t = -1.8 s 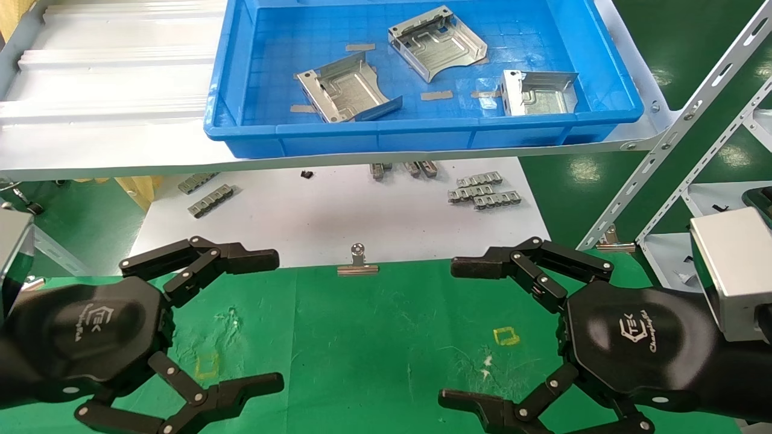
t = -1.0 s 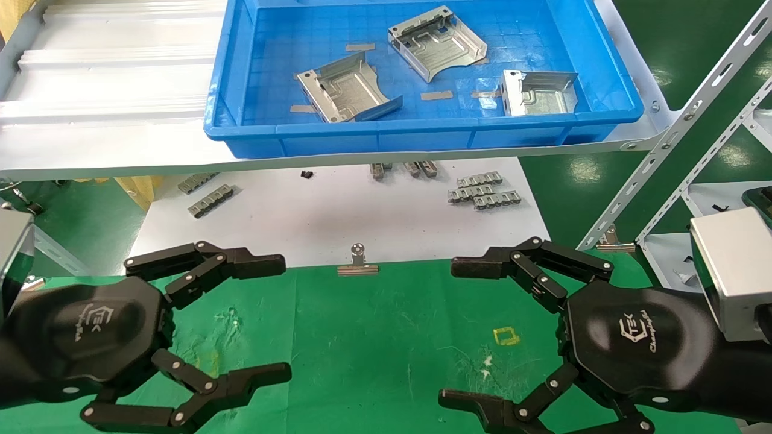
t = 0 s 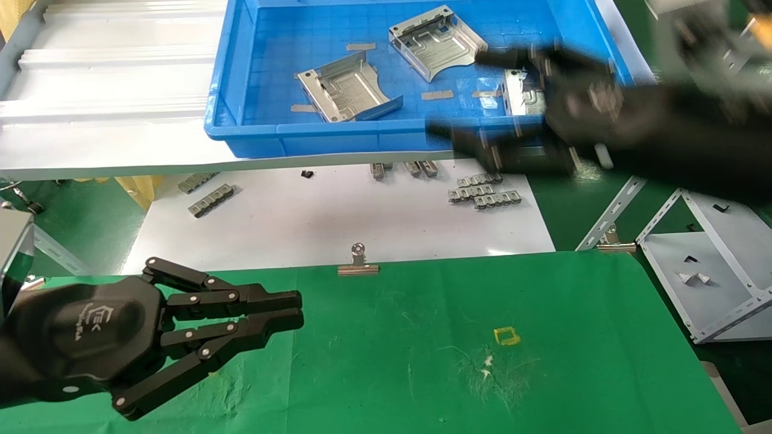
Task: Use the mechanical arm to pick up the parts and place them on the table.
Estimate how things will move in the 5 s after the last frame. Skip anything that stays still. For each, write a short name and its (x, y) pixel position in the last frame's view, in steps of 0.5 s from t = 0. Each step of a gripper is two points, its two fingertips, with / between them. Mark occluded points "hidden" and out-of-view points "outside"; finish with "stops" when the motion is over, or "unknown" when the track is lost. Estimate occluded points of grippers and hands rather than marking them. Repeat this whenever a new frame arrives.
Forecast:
silver sheet metal bracket: (438, 43) (438, 43) (438, 43) (438, 45) (437, 46) (441, 39) (444, 38) (447, 62) (441, 65) (439, 59) (441, 55)
robot's left gripper: (302, 325)/(302, 302) (303, 316)/(303, 310) (303, 316)/(303, 310) (303, 316)/(303, 310) (303, 319)/(303, 308) (300, 336)/(300, 292) (289, 364)/(290, 272) (280, 377)/(283, 264) stops
robot's right gripper: (425, 158)/(459, 106) (400, 74)/(440, 44) (396, 71)/(432, 51) (396, 68)/(417, 58) (401, 59)/(407, 56) (405, 18)/(407, 17) (424, 25)/(426, 24) (414, 60)/(416, 59) (400, 69)/(401, 68) (400, 66)/(402, 64) (402, 66)/(411, 58)

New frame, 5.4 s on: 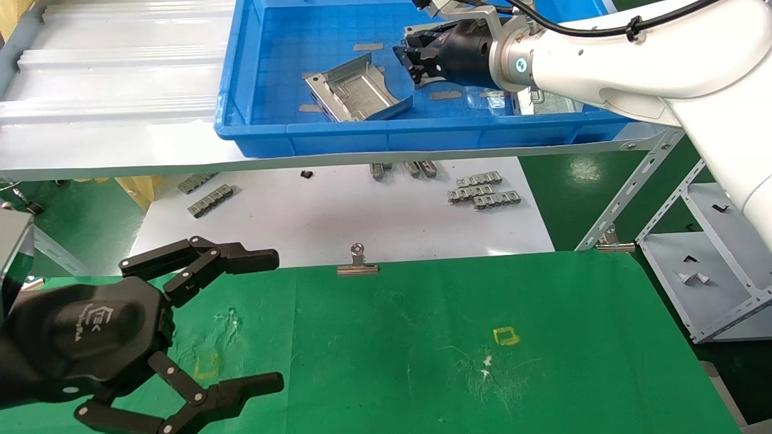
silver sheet metal bracket: (444, 53) (428, 45) (411, 27) (434, 118) (517, 327) (532, 336) (510, 322) stops
robot's right gripper: (401, 73)/(410, 64) (402, 80)/(404, 77) (383, 52)/(385, 50) (423, 197)/(423, 194) (522, 389)/(521, 385) (520, 380)/(520, 377) (504, 369)/(504, 366) (503, 355)/(502, 342) (497, 349)/(497, 311) (489, 357)/(490, 300) (469, 357)/(473, 291)

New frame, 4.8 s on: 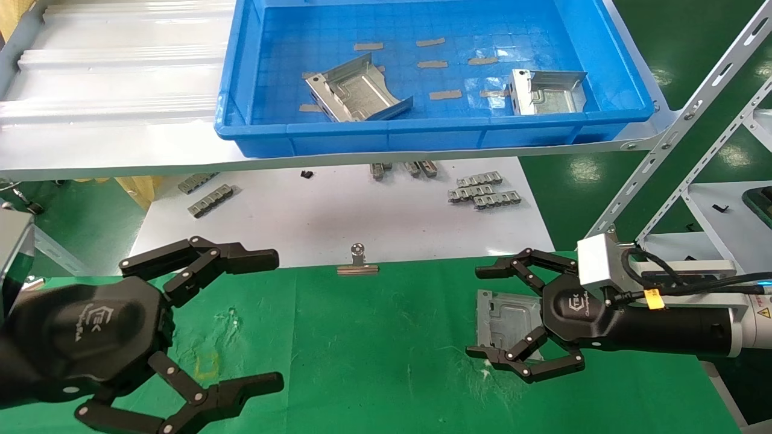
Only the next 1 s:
robot's right gripper: (476, 357)/(479, 294) (461, 359)/(466, 288) (455, 373)/(460, 288)

